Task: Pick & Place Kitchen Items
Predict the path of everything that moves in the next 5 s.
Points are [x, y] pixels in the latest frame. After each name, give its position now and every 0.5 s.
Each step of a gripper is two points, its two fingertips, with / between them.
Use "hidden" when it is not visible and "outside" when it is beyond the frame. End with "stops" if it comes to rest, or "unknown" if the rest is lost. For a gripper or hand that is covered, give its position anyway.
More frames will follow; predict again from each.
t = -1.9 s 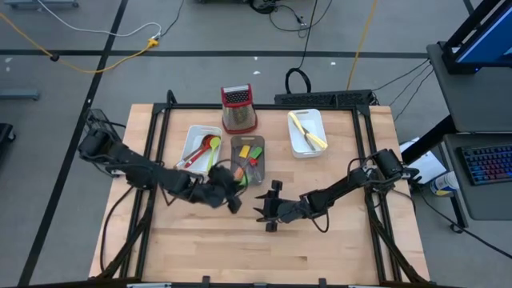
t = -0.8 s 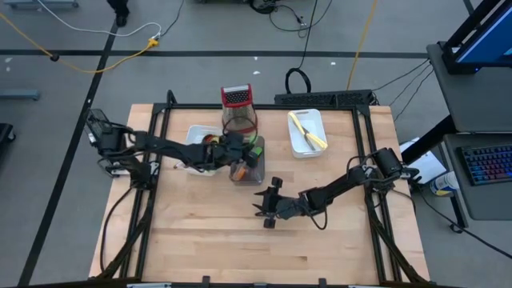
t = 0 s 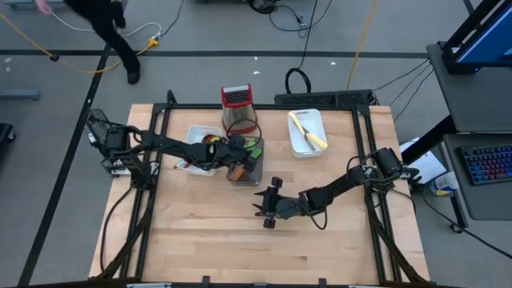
robot's left gripper: [248, 149]/[251, 151] [248, 148]/[252, 152] [248, 147]/[252, 152] [248, 149]/[255, 157] [253, 163]/[257, 174] [251, 159]/[255, 170] stops
robot's right gripper: [252, 203]/[254, 195] [252, 203]/[254, 195] [252, 203]/[254, 195] [252, 204]/[254, 195] [252, 204]/[254, 195] [252, 204]/[254, 195] [249, 202]/[251, 193] [249, 195]/[251, 186] stops

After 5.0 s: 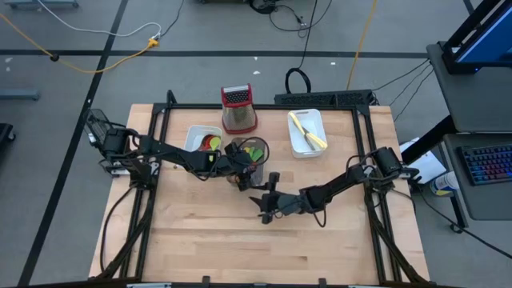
robot's left gripper: [251, 159]/[255, 170] [251, 159]/[255, 170] [250, 157]/[255, 168] [247, 154]/[252, 164] [247, 152]/[252, 162] [238, 155]/[241, 164] [222, 155]/[222, 156] [197, 145]/[197, 147] [193, 154]/[193, 156] [192, 160]/[192, 161] [189, 163]/[189, 165]
robot's right gripper: [249, 196]/[251, 187] [251, 190]/[253, 182] [248, 184]/[251, 175] [250, 199]/[251, 190] [251, 200]/[252, 191] [263, 201]/[264, 191] [278, 189]/[278, 187] [299, 179]/[299, 179] [314, 170]/[314, 170] [323, 171]/[323, 171] [324, 173]/[324, 173]

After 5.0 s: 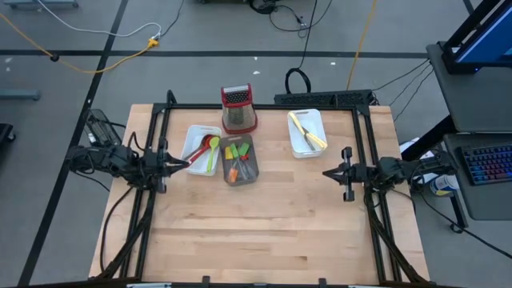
robot's left gripper: [189, 163]/[189, 165] [190, 168]/[190, 170] [197, 177]/[197, 178] stops

